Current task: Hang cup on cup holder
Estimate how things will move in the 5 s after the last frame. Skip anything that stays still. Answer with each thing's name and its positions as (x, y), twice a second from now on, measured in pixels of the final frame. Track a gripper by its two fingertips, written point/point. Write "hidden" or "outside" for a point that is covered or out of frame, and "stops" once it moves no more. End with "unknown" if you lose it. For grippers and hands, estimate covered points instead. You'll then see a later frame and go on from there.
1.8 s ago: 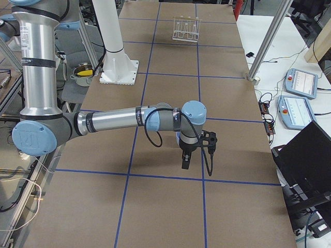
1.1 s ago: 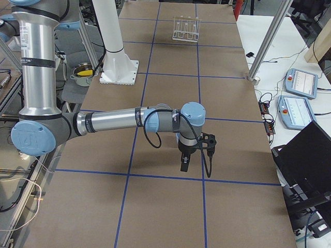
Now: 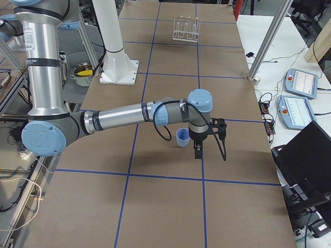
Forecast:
light blue cup: (183, 137) (183, 137) (183, 137) (183, 137) (183, 137) (183, 137) hidden hidden hidden hidden (173, 44)
robot's left gripper: outside outside outside outside outside outside outside outside outside (200, 0)/(199, 0) (198, 6)/(199, 3)
robot's right gripper: (197, 140)/(198, 157) (196, 136)/(200, 153) (190, 134)/(195, 149) (187, 134)/(192, 148) (185, 135)/(190, 149) (187, 140)/(188, 142) (190, 125)/(190, 125) (198, 95)/(198, 96) (197, 76)/(197, 77) (187, 62)/(188, 62) (176, 52)/(176, 53)

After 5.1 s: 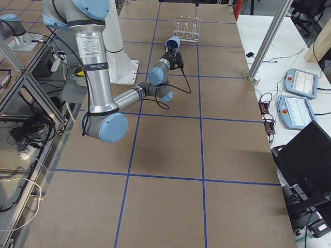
light blue cup: (173, 44) (171, 35) (171, 30) (171, 27) (171, 26) (171, 25) (171, 25) (169, 26) (170, 28) (177, 27) (184, 25)
robot's left gripper: (197, 8)/(198, 4) (188, 20)/(190, 12) (181, 25)/(184, 14) (176, 29)/(180, 18) (174, 29)/(178, 17) (172, 29)/(176, 18) (171, 29)/(175, 17) (171, 29)/(174, 21) (170, 29)/(172, 21) (173, 27)/(175, 19) (181, 24)/(183, 16)
robot's right gripper: (175, 50)/(175, 51) (172, 42)/(173, 43) (172, 38)/(173, 38) (172, 34)/(173, 35) (173, 33)/(173, 34) (172, 33)/(173, 34) (173, 33)/(173, 34) (171, 30)/(173, 34) (169, 27)/(173, 40) (171, 35)/(176, 49) (178, 45)/(183, 59)

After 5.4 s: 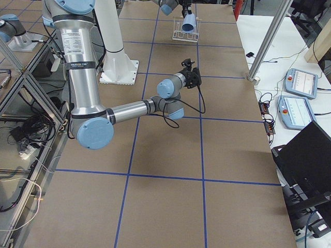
light blue cup: (189, 23) (197, 17) (204, 12) (201, 13) (198, 13) (196, 15) (196, 18) (195, 23) (194, 29) (194, 32) (194, 32)
robot's left gripper: (188, 22)/(190, 15) (198, 17)/(199, 14) (204, 7)/(204, 7) outside/(203, 2) (199, 5)/(198, 9) (197, 9)/(196, 13) (197, 12)/(196, 16) (196, 15)/(195, 19) (197, 13)/(195, 19) (198, 3)/(197, 10) outside
robot's right gripper: (194, 63)/(198, 78) (212, 90)/(217, 105) (218, 118)/(225, 133) (206, 134)/(212, 149) (197, 136)/(201, 151) (196, 136)/(200, 152) (194, 139)/(198, 155) (194, 139)/(197, 155) (193, 140)/(196, 156) (190, 144)/(192, 161) (187, 149)/(188, 167)

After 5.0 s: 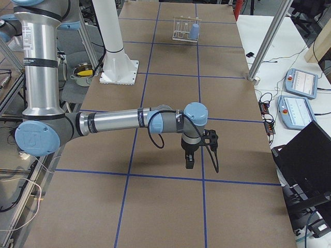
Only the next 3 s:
robot's right gripper: (187, 149)/(188, 166) (186, 151)/(187, 169) (185, 152)/(185, 170) stops

